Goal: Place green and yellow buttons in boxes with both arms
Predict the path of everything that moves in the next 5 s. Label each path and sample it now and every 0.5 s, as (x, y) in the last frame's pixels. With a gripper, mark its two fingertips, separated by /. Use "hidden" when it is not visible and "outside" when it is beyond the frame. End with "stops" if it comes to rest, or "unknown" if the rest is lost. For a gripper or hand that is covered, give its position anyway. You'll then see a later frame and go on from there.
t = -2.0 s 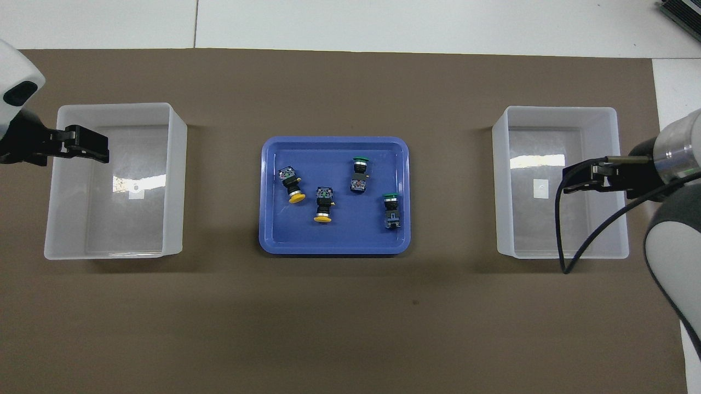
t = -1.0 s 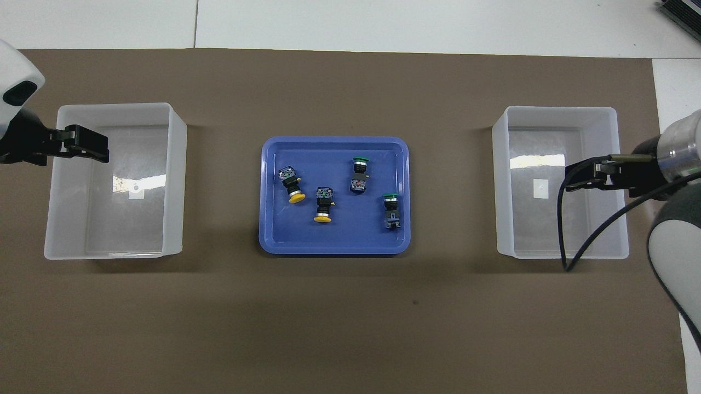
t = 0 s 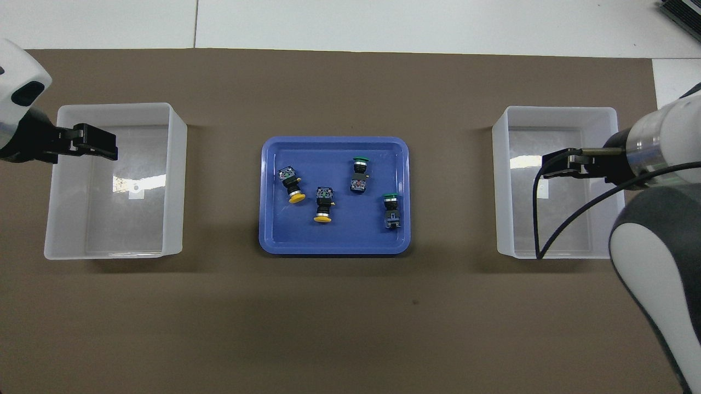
yellow button: (291, 185) (291, 185) (291, 185) (291, 185) (291, 185) (291, 185) (291, 185) (291, 185) (292, 183) (289, 170) (253, 145)
green button: (391, 211) (391, 211) (391, 211) hidden hidden (391, 211) (400, 198) (473, 166) (509, 159) (561, 153) (549, 154)
robot's left gripper: (115, 153)/(58, 156) (158, 153)/(104, 155) (235, 170)/(186, 175) (265, 173)/(221, 180) (266, 172)/(221, 180) (280, 174)/(238, 183) (308, 182)/(271, 193) (310, 180)/(275, 192) (301, 182)/(286, 188) (297, 169)/(284, 174) (252, 140)/(238, 146)
robot's right gripper: (549, 171)/(496, 166) (461, 175)/(413, 170) (414, 192)/(372, 191) (409, 212)/(369, 213) (406, 216)/(372, 218) (401, 218)/(372, 220) (394, 213)/(381, 213) (474, 178)/(459, 174) (554, 170)/(539, 167) (569, 162)/(556, 161) (577, 160)/(548, 156)

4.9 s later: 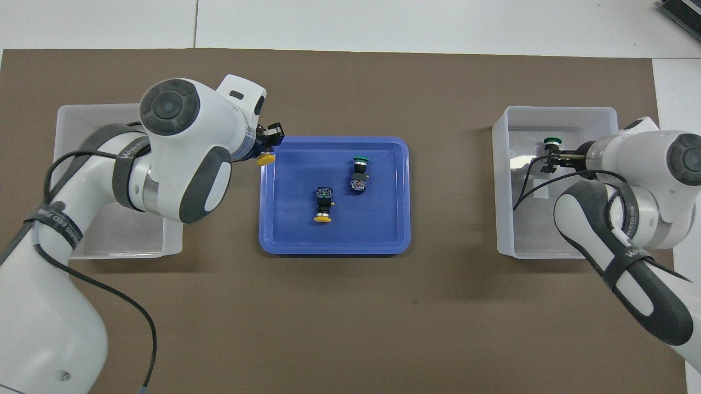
yellow button: (266, 147) (187, 134) (146, 142) (142, 155) (152, 162) (152, 162) (152, 162) hidden (152, 162) stops
green button: (551, 154) (538, 154) hidden hidden (532, 154) (532, 154) (532, 154) hidden (532, 154) stops
green button: (359, 175) (359, 175) (359, 175) (359, 175) (359, 175) hidden hidden (489, 142) (558, 152) (564, 157) (556, 161)
robot's left gripper: (265, 144)/(251, 150) (183, 128)/(167, 131) (140, 147)/(125, 149) (154, 159)/(132, 161) (155, 141)/(121, 142) (195, 136)/(161, 139) (227, 142)/(194, 147) (270, 151)/(238, 157) (318, 173)/(288, 178) (329, 191)/(300, 195) (340, 206)/(312, 208)
robot's right gripper: (572, 162)/(548, 158) (590, 146)/(548, 141) (533, 129)/(491, 117) (450, 128)/(411, 114) (389, 159)/(350, 149) (374, 172)/(342, 166) (375, 171)/(358, 168) (486, 147)/(468, 141) (555, 163)/(536, 156) (572, 164)/(554, 159) (568, 163)/(548, 160)

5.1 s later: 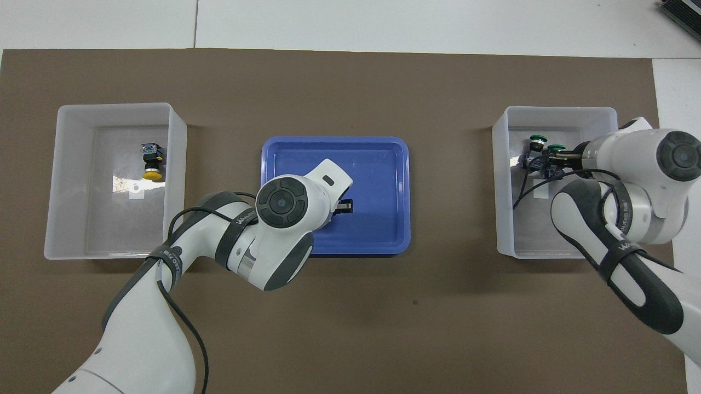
yellow button: hidden hidden (291, 169) (214, 143) (141, 133) (101, 137) (113, 195) (118, 210) stops
robot's left gripper: (339, 206)/(313, 208) (331, 203)/(315, 204) (302, 173)/(287, 176) (219, 142)/(203, 146) (121, 136)/(104, 137) (99, 153)/(83, 153) (103, 155)/(71, 156) (100, 148)/(67, 148) (101, 141)/(65, 141) (107, 146)/(52, 145) (95, 148)/(35, 147)
robot's right gripper: (570, 163)/(547, 160) (587, 158)/(547, 153) (586, 163)/(540, 156) (624, 173)/(570, 164) stops

